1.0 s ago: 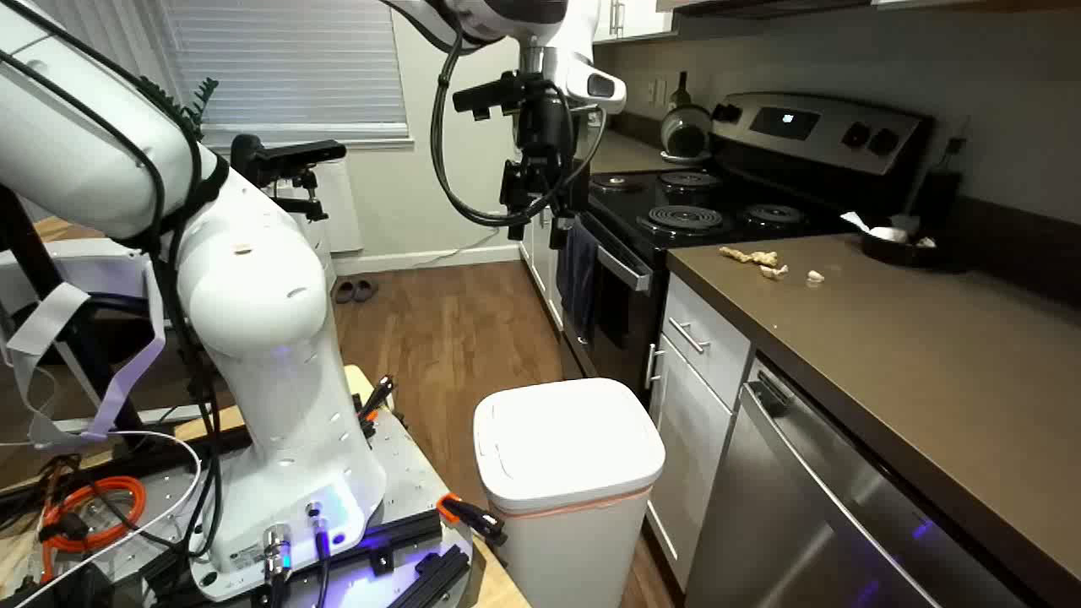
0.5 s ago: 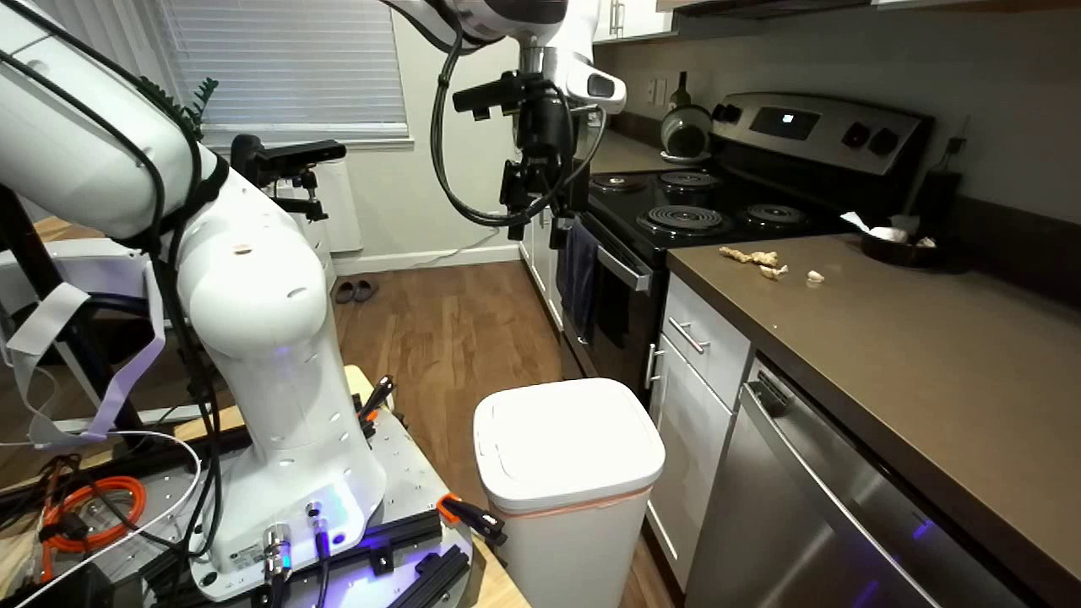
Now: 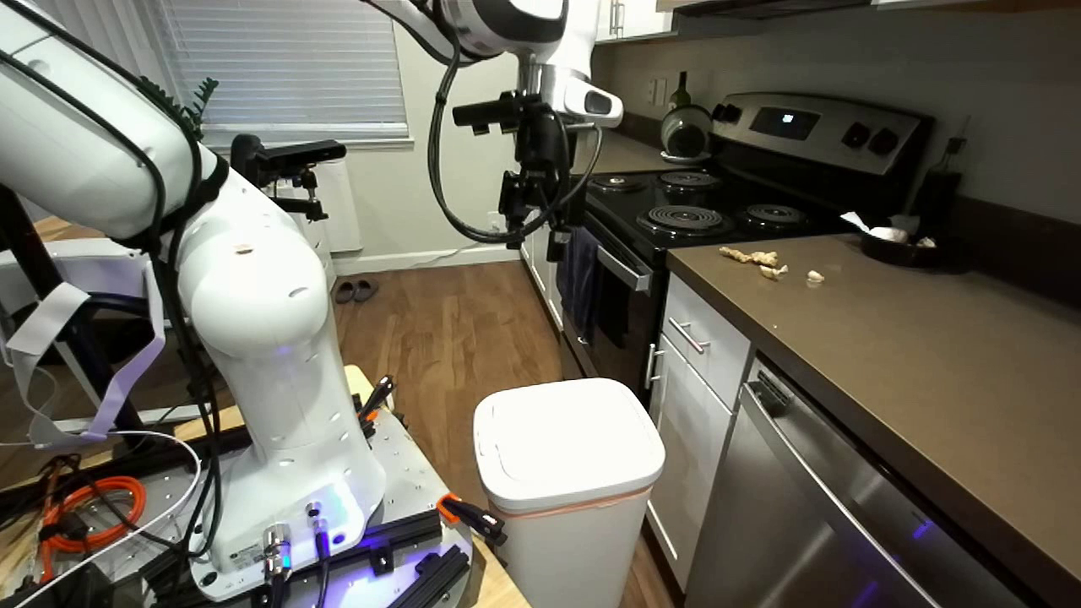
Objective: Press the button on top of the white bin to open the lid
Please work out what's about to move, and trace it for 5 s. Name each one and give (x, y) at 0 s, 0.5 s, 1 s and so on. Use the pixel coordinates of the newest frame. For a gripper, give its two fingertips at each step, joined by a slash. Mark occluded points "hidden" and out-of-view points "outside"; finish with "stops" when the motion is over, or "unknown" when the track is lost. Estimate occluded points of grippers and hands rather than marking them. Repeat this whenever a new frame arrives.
white bin lid: (571, 432) (571, 432) (571, 432) (571, 432) (571, 432) (571, 432) (571, 432) (572, 429) (578, 423) (599, 405) (620, 388)
black robot gripper: (512, 250)/(554, 262) (507, 299)/(543, 319) (505, 336)/(535, 358) (484, 371)/(504, 388) (475, 388)/(493, 405) (475, 412)/(489, 426) (475, 425)/(483, 435) (478, 432)/(483, 438) (480, 432)/(483, 435) (480, 411)/(484, 415) (481, 390)/(484, 394)

